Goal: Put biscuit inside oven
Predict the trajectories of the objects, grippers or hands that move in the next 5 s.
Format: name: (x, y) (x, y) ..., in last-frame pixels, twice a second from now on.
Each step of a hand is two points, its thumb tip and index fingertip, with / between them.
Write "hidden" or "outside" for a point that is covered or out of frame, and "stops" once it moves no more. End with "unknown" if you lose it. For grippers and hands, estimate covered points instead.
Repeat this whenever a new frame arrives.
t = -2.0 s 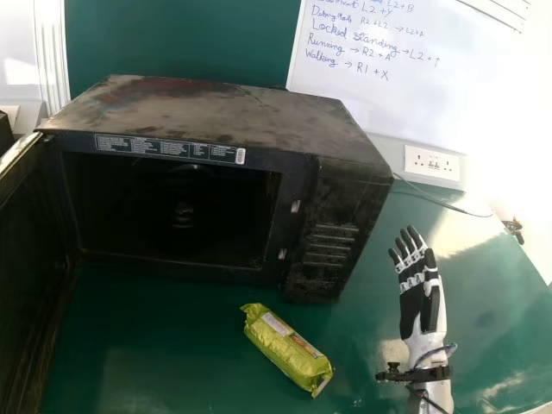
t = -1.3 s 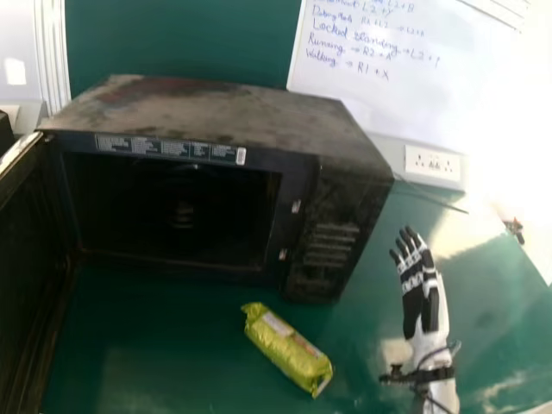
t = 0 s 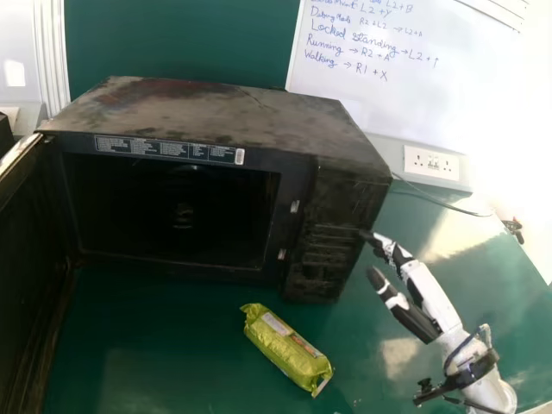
right robot hand: (371, 269)/(360, 233) (342, 299)/(349, 260) (329, 315)/(341, 273) (310, 327)/(325, 284) (287, 336)/(306, 291) (274, 342)/(296, 292) (276, 341)/(301, 293) (275, 341)/(302, 296) (267, 345)/(294, 300) (266, 354)/(292, 308) (279, 366)/(303, 320)

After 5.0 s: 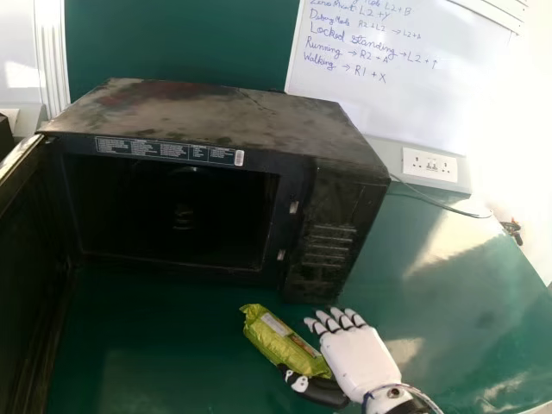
green biscuit packet: (286, 348) (286, 348) (286, 348) (286, 348) (285, 349) (282, 350) (279, 350) (281, 350) (283, 350) (285, 349) (275, 339)
right robot hand: (279, 366)/(303, 320) (279, 369)/(298, 326) (278, 370)/(296, 328) (276, 369)/(296, 327) (272, 368)/(294, 328) (268, 369)/(292, 330) (263, 369)/(289, 332) (264, 365)/(292, 333) (264, 360)/(296, 333) (265, 355)/(299, 334) (254, 339)/(294, 325)

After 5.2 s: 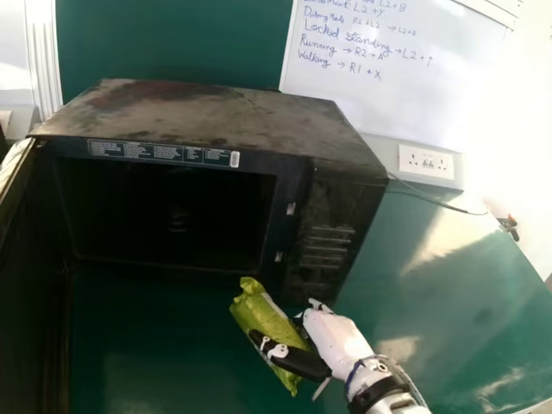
green biscuit packet: (272, 335) (243, 336) (216, 333) (199, 317) (191, 293) (185, 269) (170, 251) (161, 235) (166, 219) (179, 210) (185, 212)
right robot hand: (250, 332)/(292, 321) (221, 334)/(265, 320) (194, 334)/(238, 316) (176, 319)/(220, 300) (167, 295)/(211, 275) (161, 270)/(206, 253) (147, 252)/(193, 235) (140, 237)/(183, 220) (146, 220)/(187, 206) (160, 209)/(198, 196) (168, 210)/(202, 197)

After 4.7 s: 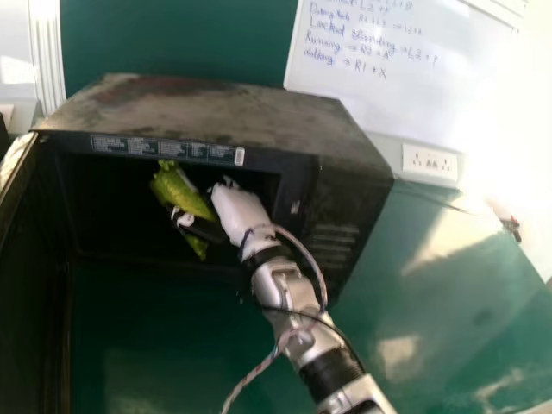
green biscuit packet: (185, 209) (185, 214) (189, 225) (191, 228) (196, 223) (196, 220) (198, 206) (197, 201) stops
right robot hand: (166, 205)/(203, 193) (168, 213)/(202, 199) (170, 225)/(203, 210) (172, 228)/(205, 213) (177, 223)/(209, 210) (178, 218)/(210, 207) (179, 204)/(212, 193) (179, 199)/(213, 189) stops

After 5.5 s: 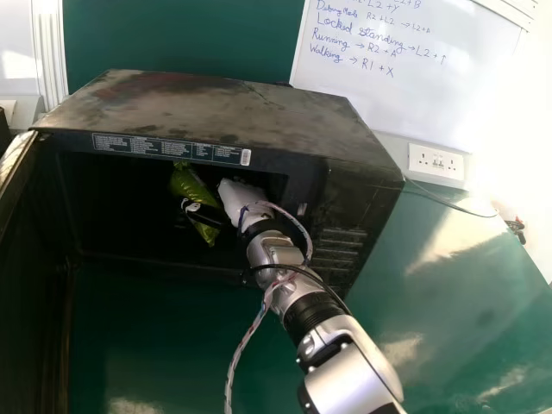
green biscuit packet: (197, 202) (188, 231) stops
right robot hand: (179, 198)/(212, 188) (186, 198)/(208, 187) (181, 201)/(206, 188) (179, 206)/(203, 193) (179, 212)/(198, 201) (179, 217)/(194, 208) (185, 223)/(198, 211) (200, 231)/(211, 219) (212, 238)/(223, 226) (222, 250)/(231, 236) (246, 263)/(248, 246)

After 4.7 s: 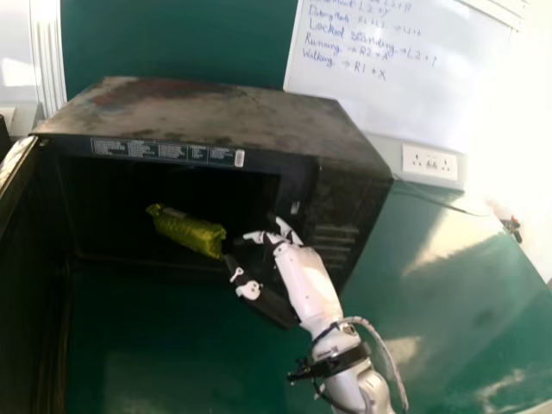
black microwave oven door: (22, 285) (22, 285) (22, 285) (22, 285) (22, 285) (22, 285) (22, 285) (140, 289) (171, 227) stops
right robot hand: (227, 256)/(235, 241) (260, 267)/(257, 249) (338, 267)/(311, 237) (381, 289)/(336, 251) (398, 305)/(339, 268) (415, 305)/(352, 273) (441, 304)/(369, 273) (452, 297)/(388, 264) stops
left robot hand: outside outside outside outside outside outside outside (50, 310)/(50, 299) (63, 314)/(63, 305) (68, 317)/(67, 309) (69, 318)/(68, 310)

